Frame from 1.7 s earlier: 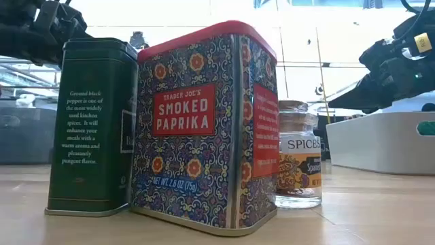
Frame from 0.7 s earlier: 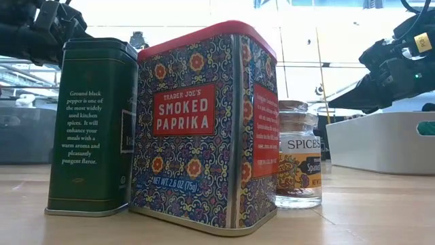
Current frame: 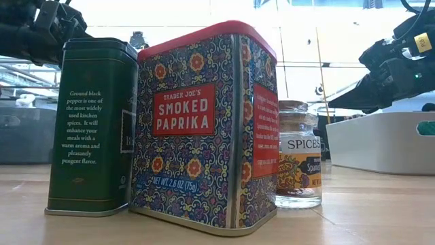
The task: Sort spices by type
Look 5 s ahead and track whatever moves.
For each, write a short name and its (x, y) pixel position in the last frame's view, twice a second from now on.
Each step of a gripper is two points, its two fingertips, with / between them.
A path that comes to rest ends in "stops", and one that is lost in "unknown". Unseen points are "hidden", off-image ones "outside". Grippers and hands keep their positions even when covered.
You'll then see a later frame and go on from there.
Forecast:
robot's left gripper: (125, 67)/(119, 54) (125, 67)/(119, 54) (125, 67)/(119, 54) (125, 67)/(120, 54) (125, 67)/(120, 54) (125, 66)/(121, 51) (126, 43)/(125, 30) (128, 16)/(125, 1) (163, 28)/(165, 21) (173, 63)/(174, 61) (172, 64)/(174, 61)
robot's right gripper: (328, 106)/(328, 106) (328, 106)/(328, 106) (328, 106)/(328, 106) (325, 99)/(325, 99) (320, 62)/(320, 62) (317, 64)/(316, 65) (320, 92)/(316, 89) (324, 110)/(318, 106) (306, 80)/(303, 80) (304, 107)/(302, 105) (316, 109)/(307, 108)

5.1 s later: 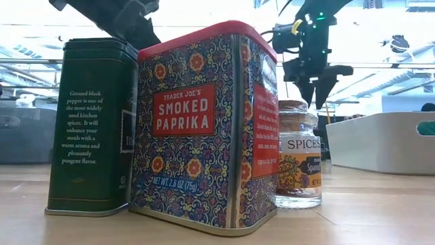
dark green spice tin: (317, 146) (317, 146) (317, 146) (317, 146) (317, 146) (317, 146) (316, 127) (329, 96) (344, 95) (361, 110) hidden
robot's left gripper: (172, 66)/(173, 62) (170, 70)/(171, 66) (170, 70)/(171, 66) (170, 70)/(171, 66) (170, 71)/(171, 67) (170, 70)/(171, 66) (170, 70)/(171, 66) (170, 70)/(171, 66) (170, 71)/(171, 66) (176, 84)/(178, 82) (174, 74)/(174, 73)
robot's right gripper: (317, 109)/(307, 108) (316, 112)/(304, 111) (323, 128)/(307, 127) (323, 134)/(309, 133) (330, 145)/(317, 143) (328, 142)/(321, 141) (319, 115)/(313, 115) (342, 89)/(336, 90) (350, 87)/(343, 90) (376, 104)/(368, 106) (393, 130)/(384, 130)

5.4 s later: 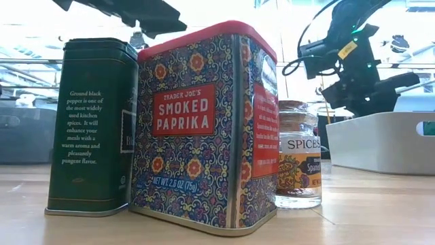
robot's left gripper: (187, 25)/(180, 14) (187, 23)/(179, 10) (187, 23)/(179, 10) (187, 23)/(180, 11) (167, 41)/(163, 34) (144, 24)/(138, 11) (144, 31)/(138, 19) (143, 31)/(138, 20) (144, 35)/(139, 21) (146, 42)/(139, 27) (147, 40)/(140, 25)
robot's right gripper: (384, 134)/(376, 135) (385, 134)/(374, 135) (395, 132)/(380, 133) (366, 106)/(355, 107) (291, 71)/(286, 70) (250, 69)/(250, 69) (224, 64)/(222, 72) (317, 7)/(299, 35) outside/(354, 27) outside outside

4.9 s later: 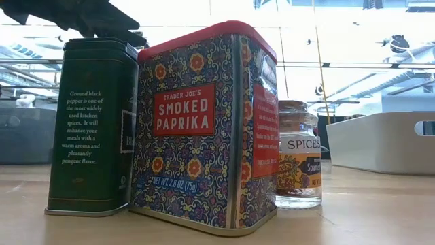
dark green spice tin with barcode: hidden hidden hidden hidden hidden hidden hidden (419, 10) (393, 17) (365, 52) (376, 89)
robot's right gripper: outside outside outside outside outside outside outside outside outside (366, 38)/(361, 42) (380, 77)/(374, 78)

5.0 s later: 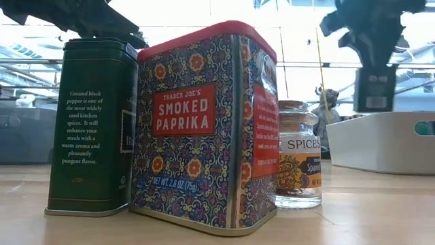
dark green spice tin with barcode: (376, 89) (402, 118) (395, 126) (395, 127) (395, 127) hidden hidden hidden hidden hidden hidden
robot's right gripper: (380, 77)/(374, 78) (407, 103)/(396, 103) (398, 113)/(388, 112) (394, 114)/(383, 113) (397, 113)/(386, 113) (399, 113)/(380, 112) (398, 105)/(379, 104) outside/(432, 84) outside outside outside

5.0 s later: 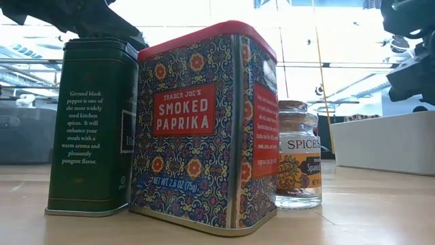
white plastic bin: (391, 144) (400, 143) (407, 143) (404, 143) stops
robot's right gripper: outside outside outside outside outside outside (432, 87)/(422, 87) (422, 119)/(421, 119) (415, 125)/(415, 125) (423, 123)/(423, 123) (434, 123)/(434, 123)

